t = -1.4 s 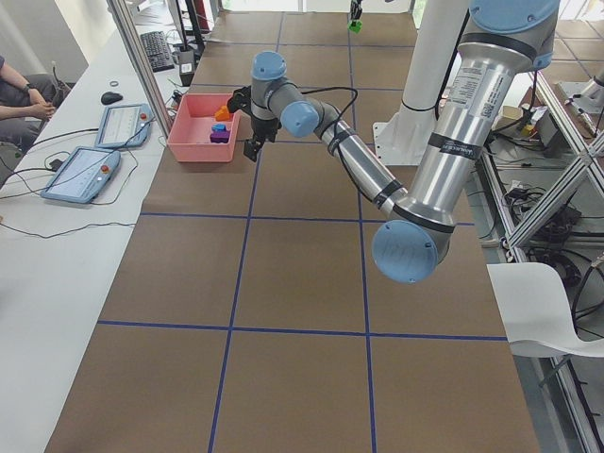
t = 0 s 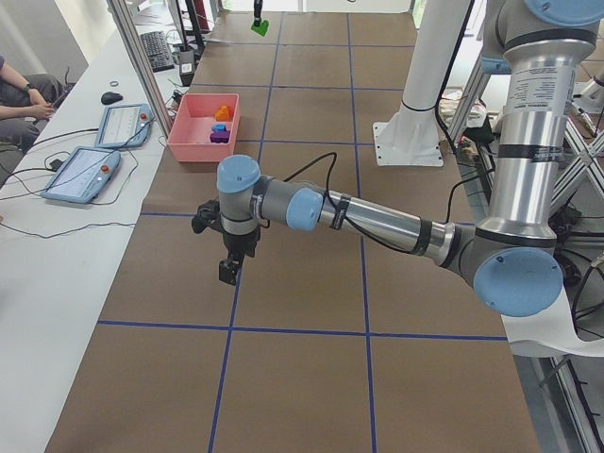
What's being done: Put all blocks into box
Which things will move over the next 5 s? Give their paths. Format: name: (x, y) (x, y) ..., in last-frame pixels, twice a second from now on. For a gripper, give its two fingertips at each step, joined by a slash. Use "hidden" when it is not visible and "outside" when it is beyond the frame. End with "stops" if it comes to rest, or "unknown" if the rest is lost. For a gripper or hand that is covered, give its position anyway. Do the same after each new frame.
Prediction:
green block: (260, 27) (240, 55) (220, 82) (216, 103) (217, 117) stops
robot's left gripper: (232, 279)/(250, 254) (232, 323)/(250, 294) (236, 329)/(255, 299) (237, 329)/(255, 299) (238, 331)/(256, 301) (252, 349)/(267, 316) (262, 346)/(273, 311) (269, 342)/(278, 307) (270, 342)/(279, 307) stops
robot's right gripper: (258, 27)/(258, 25) (236, 63)/(238, 59) (215, 86)/(217, 82) (208, 100)/(209, 95) (208, 105)/(211, 94) (212, 91)/(215, 78) (225, 67)/(226, 54) (248, 34)/(246, 24) (282, 22)/(281, 12) (308, 17)/(309, 8) (316, 11)/(315, 3)

